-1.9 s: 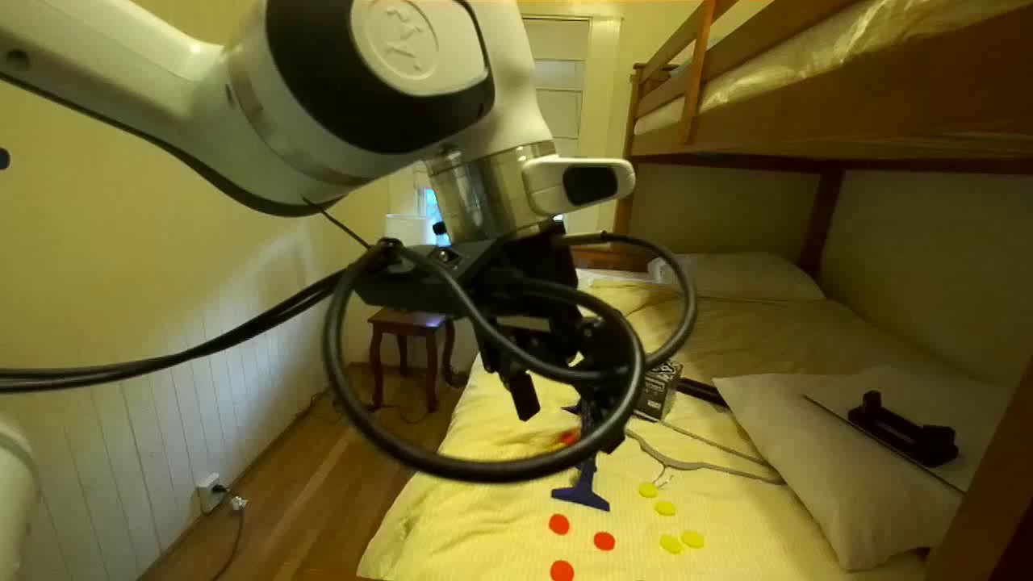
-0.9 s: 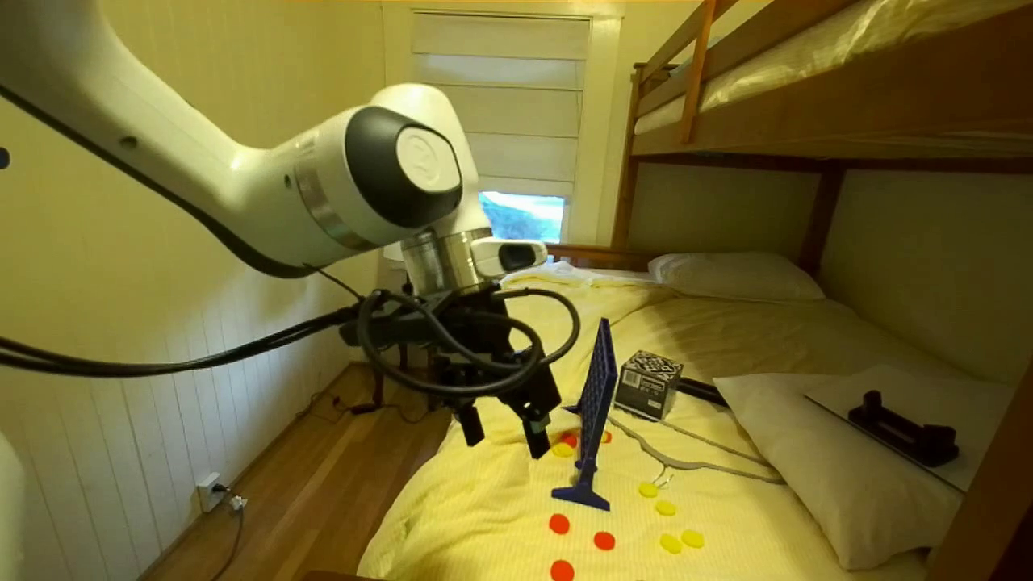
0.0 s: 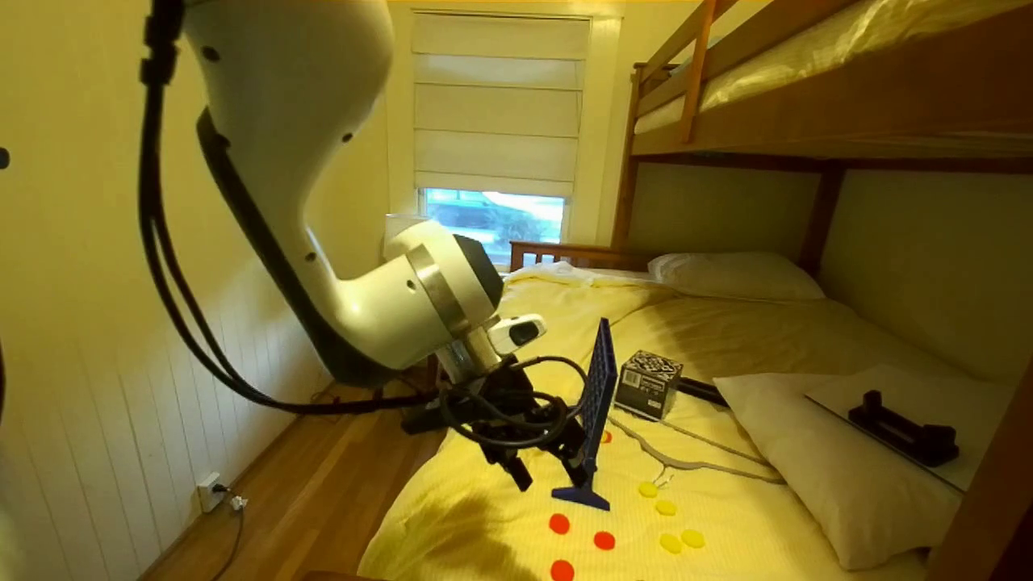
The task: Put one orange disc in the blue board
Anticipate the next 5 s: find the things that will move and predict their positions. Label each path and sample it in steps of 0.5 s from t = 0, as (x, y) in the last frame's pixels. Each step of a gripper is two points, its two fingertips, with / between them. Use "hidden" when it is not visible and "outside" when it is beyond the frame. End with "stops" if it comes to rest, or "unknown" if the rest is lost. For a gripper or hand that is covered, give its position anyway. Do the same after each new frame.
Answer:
gripper: (580, 480)/(530, 484) (582, 488)/(532, 491) (565, 496)/(518, 501) (564, 500)/(521, 506) (569, 506)/(529, 514) (571, 507)/(532, 517) (565, 512)/(540, 519) (557, 519)/(553, 520) (555, 519)/(555, 519) (563, 517)/(553, 520) (582, 513)/(551, 523)

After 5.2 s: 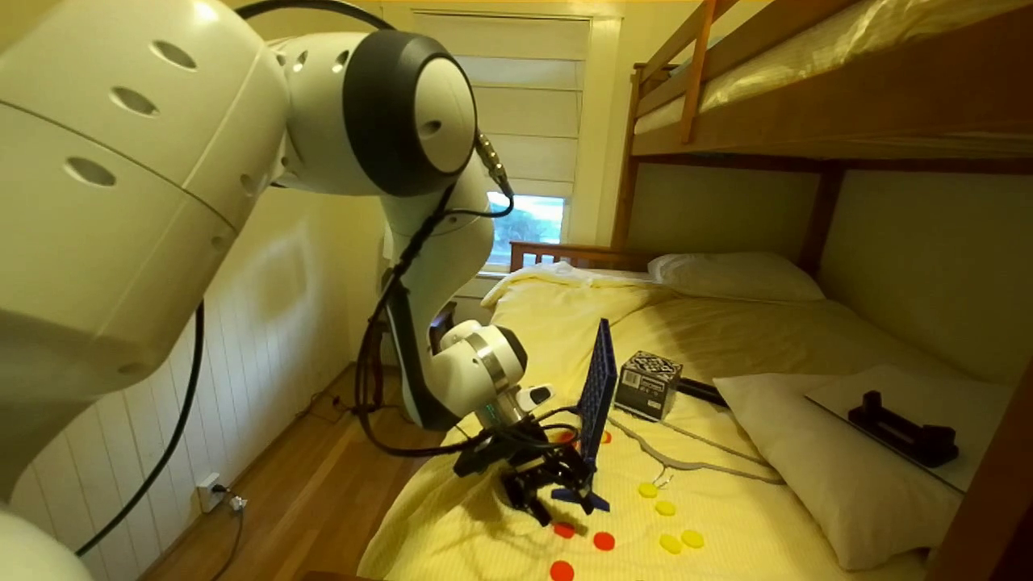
gripper: (589, 510)/(550, 523) (589, 512)/(551, 525) (572, 523)/(553, 528) (576, 524)/(554, 530) (589, 520)/(552, 530) (584, 526)/(550, 533) (577, 531)/(551, 535) (563, 535)/(553, 536) (580, 530)/(549, 534) (577, 527)/(548, 532) (580, 519)/(541, 527)

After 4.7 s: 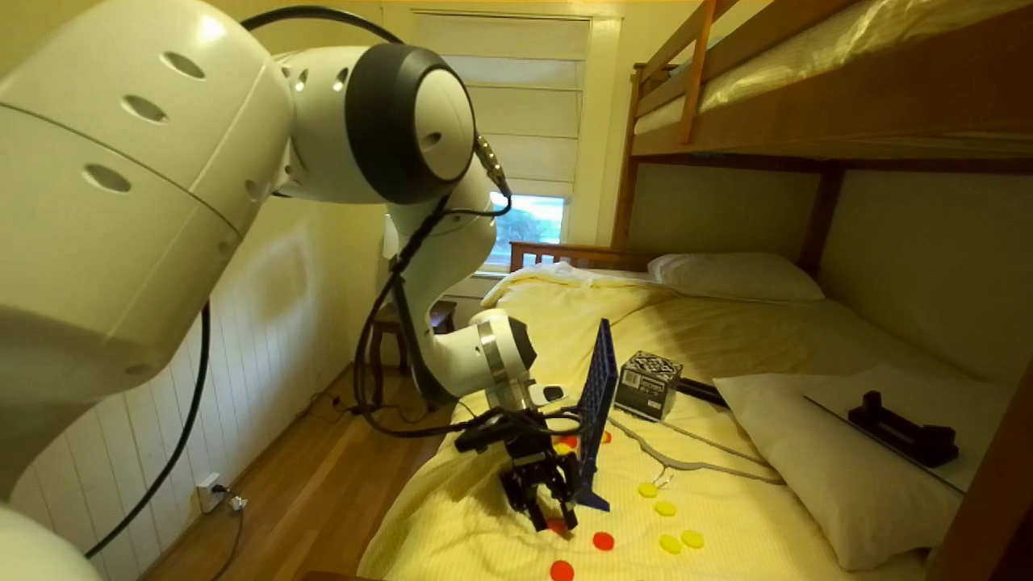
gripper: (573, 525)/(545, 530) (580, 519)/(541, 526) (573, 518)/(541, 525) (569, 518)/(542, 524) (564, 515)/(544, 520) (564, 514)/(544, 520) (563, 514)/(544, 521) (560, 517)/(545, 522) (552, 519)/(550, 520) (552, 515)/(551, 516) (553, 505)/(552, 506)

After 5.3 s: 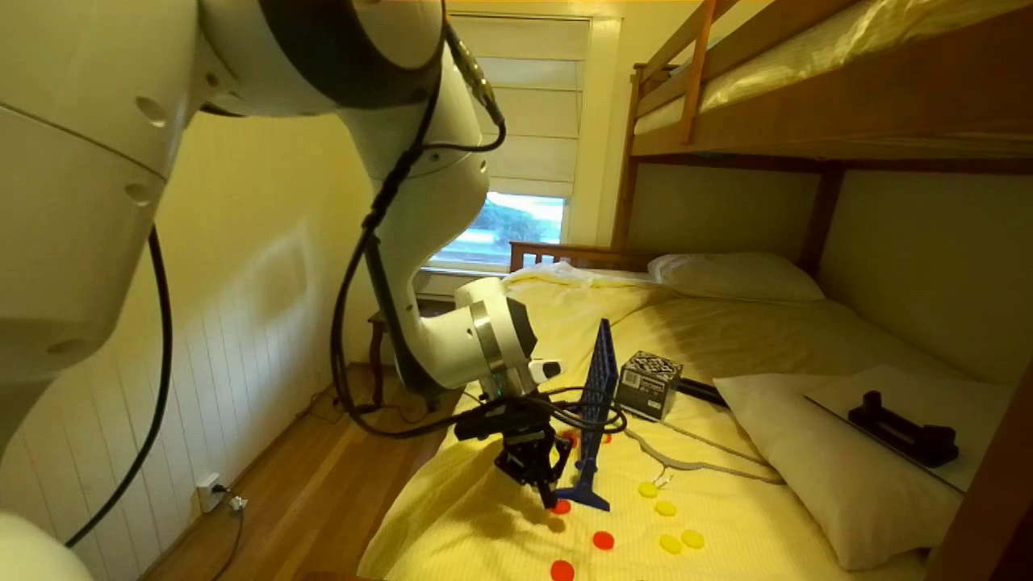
orange disc: (560, 505) (570, 498) (571, 480) (565, 458) (564, 433) (563, 427) (564, 419) (565, 394) (572, 377) (584, 371) (596, 370)
gripper: (553, 503)/(551, 503) (564, 497)/(562, 497) (563, 478)/(561, 478) (556, 454)/(554, 454) (557, 427)/(555, 427) (557, 426)/(554, 426) (555, 420)/(553, 420) (561, 392)/(558, 391) (561, 367)/(559, 367) (584, 369)/(582, 368) (593, 368)/(591, 367)

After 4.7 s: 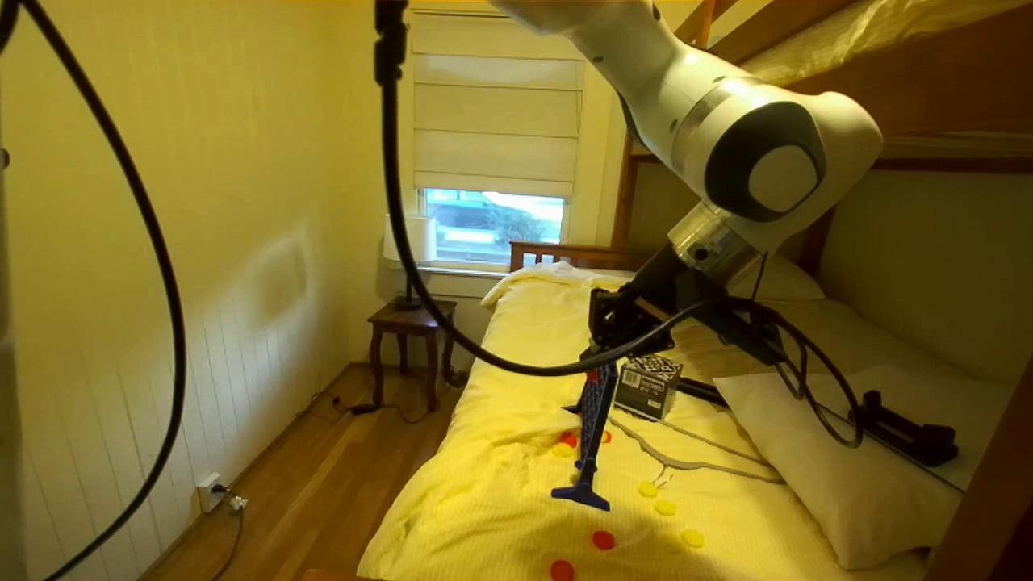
orange disc: (592, 374) (598, 367) (602, 364) (604, 362) (607, 360) (608, 360) hidden hidden hidden hidden hidden
gripper: (589, 370)/(587, 369) (596, 365)/(594, 364) (599, 356)/(598, 355) (608, 358)/(607, 357) stops

